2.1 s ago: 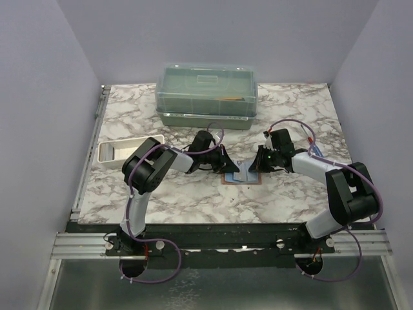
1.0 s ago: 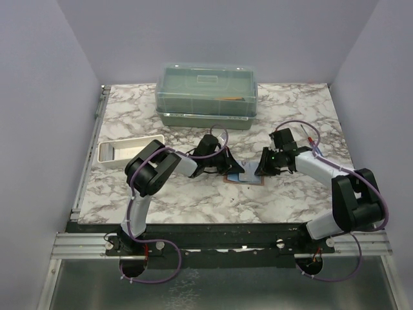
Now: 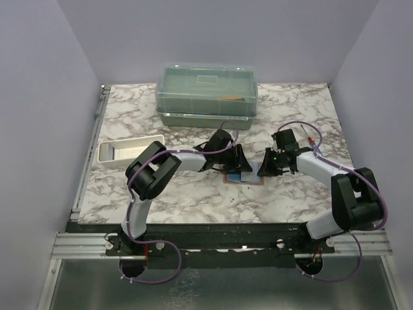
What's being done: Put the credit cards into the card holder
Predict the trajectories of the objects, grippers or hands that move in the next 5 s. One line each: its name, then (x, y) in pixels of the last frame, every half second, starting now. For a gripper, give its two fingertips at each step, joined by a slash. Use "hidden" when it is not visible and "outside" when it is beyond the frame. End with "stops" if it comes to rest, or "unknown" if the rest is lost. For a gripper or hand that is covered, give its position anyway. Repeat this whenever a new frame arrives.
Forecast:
robot's left gripper: (245, 172)/(252, 170) (241, 171)/(253, 169) (245, 174)/(257, 172) (236, 171)/(249, 168) (241, 176)/(249, 174) (249, 179)/(259, 178) (228, 165)/(243, 162) (126, 151)/(148, 144) (93, 161)/(114, 155) (92, 164)/(112, 160) (92, 160)/(108, 157)
robot's right gripper: (258, 174)/(259, 174) (258, 173)/(258, 173) (254, 173)/(255, 174) (260, 172)/(262, 173) (260, 174)/(262, 175) (259, 173)/(261, 175) (258, 171)/(266, 174) (249, 169)/(257, 171) (236, 178)/(244, 177) stops

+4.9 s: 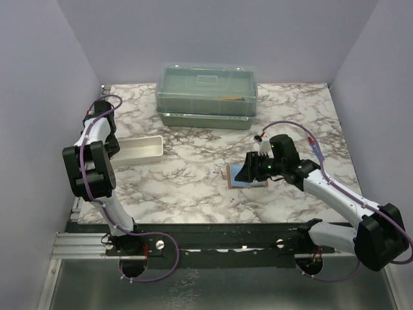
grey credit card with black stripe: hidden hidden hidden (170, 125) (213, 138) (237, 144) (243, 154) (252, 173) (252, 177) stops
white rectangular tray: (130, 150) (126, 152) (122, 152) stops
robot's left gripper: (92, 160)/(108, 157) (98, 158)/(103, 157) (101, 154)/(101, 154) (130, 134)/(130, 134) (220, 145)/(220, 145) (237, 151)/(237, 151) (240, 159)/(241, 157) (236, 177)/(240, 175) (235, 180)/(237, 180) stops
robot's right gripper: (235, 178)/(243, 177) (235, 178)/(244, 177) (235, 179)/(244, 178) (237, 177)/(247, 177) (241, 149)/(246, 153) (243, 149)/(244, 151) (250, 150)/(250, 150) (256, 173)/(256, 173) stops

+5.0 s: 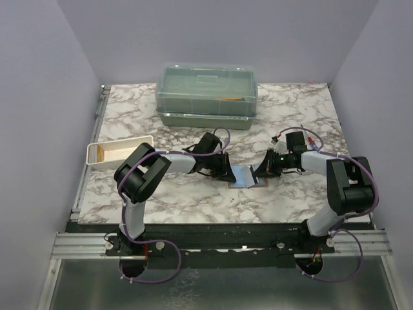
robot's left gripper: (235, 180)/(236, 180) (235, 181)/(235, 180) (235, 180)/(236, 180) (234, 180)/(236, 180) (234, 181)/(236, 180) (234, 181)/(235, 180) (234, 181)/(235, 181) (239, 178)/(240, 178) (245, 182)/(245, 182) stops
robot's right gripper: (254, 175)/(254, 175) (252, 173)/(252, 173) (251, 171)/(256, 173) (250, 171)/(256, 173) (252, 171)/(253, 171) (251, 169)/(256, 172) (251, 171)/(258, 175) (251, 172)/(258, 176) (252, 174)/(258, 178) (252, 183)/(256, 185) (255, 180)/(255, 180)

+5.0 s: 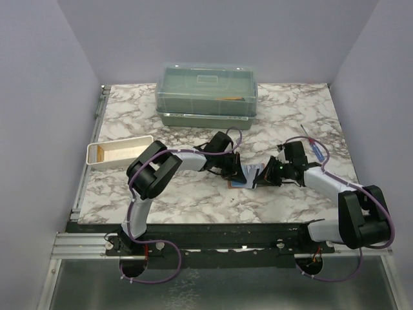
brown card holder with blue sleeves: (248, 176) (248, 176) (248, 176) (248, 176) (248, 176) (248, 176) (251, 176) (256, 174) stops
robot's left gripper: (245, 181)/(246, 181) (237, 174)/(239, 174) (233, 179)/(234, 178) (233, 179)/(234, 179) (233, 179)/(234, 179) (233, 179)/(234, 178) (230, 177)/(232, 177) (229, 177)/(231, 176) (229, 177)/(231, 176) (226, 172)/(232, 171) (228, 169)/(234, 168)
robot's right gripper: (255, 181)/(255, 181) (257, 176)/(257, 176) (255, 177)/(255, 177) (253, 178)/(253, 178) (250, 179)/(250, 179) (248, 177)/(250, 177) (248, 173)/(255, 176) (245, 172)/(256, 175) (244, 171)/(255, 174) stops

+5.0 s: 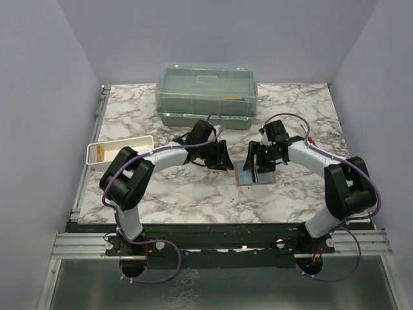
brown card holder with blue sleeves: (256, 174) (256, 172) (257, 172) (256, 172) (254, 172) (254, 172) (254, 172) (251, 171) (248, 171) (245, 170) (242, 169)
robot's left gripper: (227, 169)/(234, 168) (224, 175)/(229, 174) (220, 173)/(226, 172) (224, 175)/(230, 175) (225, 175)/(231, 175) (226, 173)/(234, 172) (244, 162)/(246, 161) (239, 171)/(239, 171) (240, 171)/(240, 171) (237, 171)/(241, 171) (221, 161)/(229, 160)
robot's right gripper: (244, 169)/(257, 172) (237, 167)/(249, 170) (263, 157)/(277, 163) (266, 165)/(277, 173) (259, 161)/(268, 167) (266, 166)/(277, 174) (265, 169)/(275, 176) (263, 169)/(272, 175) (260, 164)/(268, 171) (249, 162)/(255, 168) (240, 165)/(246, 171)

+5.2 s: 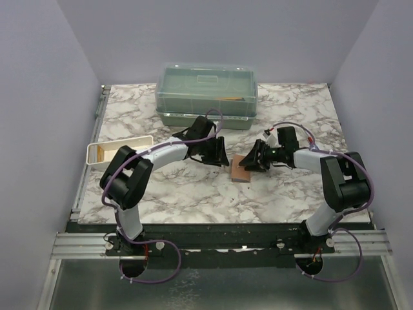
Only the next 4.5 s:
robot's left gripper: (222, 165)/(229, 164) (224, 166)/(226, 166) (225, 166)/(225, 166) (231, 164)/(231, 164) (234, 166)/(234, 166) stops

